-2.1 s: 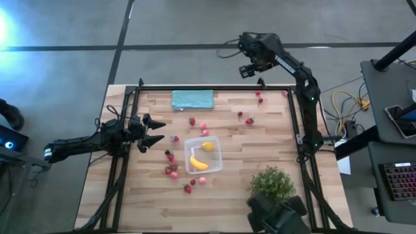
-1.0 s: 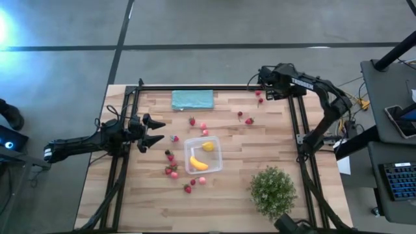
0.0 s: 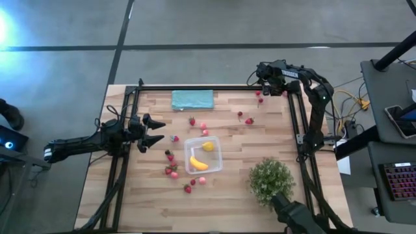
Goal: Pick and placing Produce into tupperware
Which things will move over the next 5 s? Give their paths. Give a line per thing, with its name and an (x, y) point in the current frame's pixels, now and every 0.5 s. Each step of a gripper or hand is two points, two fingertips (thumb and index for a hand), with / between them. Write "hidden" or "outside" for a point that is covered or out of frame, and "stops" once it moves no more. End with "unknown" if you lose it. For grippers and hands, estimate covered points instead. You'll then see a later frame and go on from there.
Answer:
human hand: outside outside (286, 220)/(297, 217) (286, 216)/(296, 215) (285, 214)/(296, 214) stops

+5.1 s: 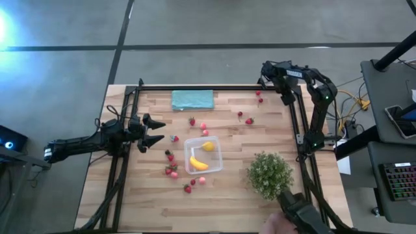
human hand: (282, 213)/(294, 215) (280, 213)/(292, 215) (278, 214)/(290, 216) (279, 213)/(291, 216) (279, 213)/(290, 216) (274, 215)/(285, 217) (266, 217)/(278, 219) outside outside outside outside
robot's right gripper: (284, 93)/(287, 98) (284, 94)/(287, 99) (282, 96)/(285, 101) (285, 96)/(286, 100) (285, 97)/(286, 99) (281, 94)/(282, 96) (262, 88)/(265, 90) (232, 105)/(235, 105) (210, 145)/(212, 144) (204, 160)/(209, 157) (228, 126)/(237, 122)

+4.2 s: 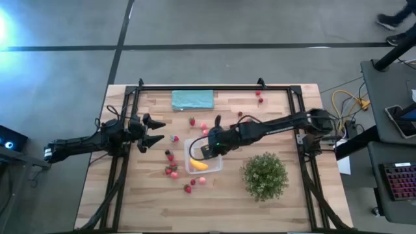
robot's right gripper: (209, 154)/(211, 153) (201, 151)/(209, 146) (233, 113)/(243, 110) (253, 102)/(262, 104) (259, 99)/(267, 101) (258, 98)/(266, 100) (257, 99)/(264, 101) (258, 102)/(262, 103) (252, 101)/(255, 102) (224, 126)/(227, 126) (205, 153)/(208, 152)

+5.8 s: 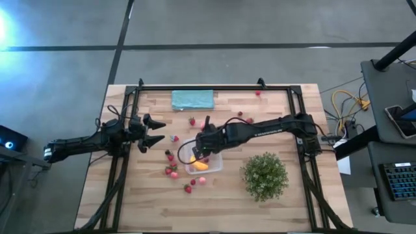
robot's right gripper: (203, 149)/(210, 146) (231, 120)/(240, 118) (250, 96)/(259, 96) (255, 97)/(263, 97) (256, 94)/(264, 95) (256, 94)/(263, 95) (256, 92)/(263, 93) (258, 92)/(261, 93) (246, 97)/(250, 97) (217, 138)/(220, 137) (198, 153)/(203, 152)

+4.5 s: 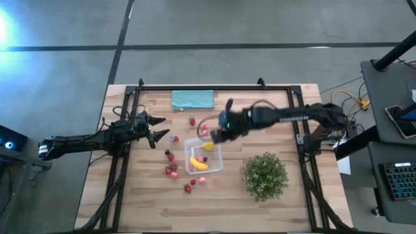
red strawberry: hidden (250, 121) (250, 121) hidden hidden hidden (250, 121) (248, 121) (242, 123) (232, 129) (222, 135)
robot's right gripper: (217, 138)/(220, 137) (198, 153)/(203, 152) (225, 128)/(235, 124) (243, 123)/(248, 115) (252, 126)/(255, 117) (250, 120)/(251, 111) (252, 125)/(253, 117) (251, 127)/(251, 118) (248, 125)/(248, 117) (249, 123)/(250, 118) (235, 123)/(237, 118)

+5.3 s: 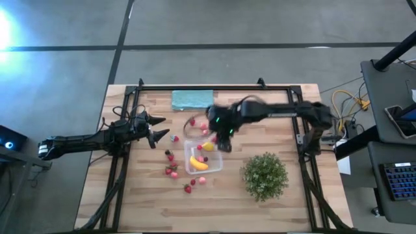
red strawberry: (216, 138) hidden (211, 164) stops
dark red cherry: hidden (240, 114) (240, 114) (240, 114) (240, 114) (240, 114) (240, 114) hidden hidden hidden (210, 153)
robot's right gripper: (217, 143)/(217, 137) (211, 150)/(211, 142) (219, 134)/(223, 124) (236, 110)/(245, 106) (237, 113)/(246, 110) (237, 117)/(245, 115) (238, 116)/(242, 114) (235, 117)/(238, 116) (210, 149)/(211, 146) (204, 147)/(207, 140) (204, 126)/(211, 121)

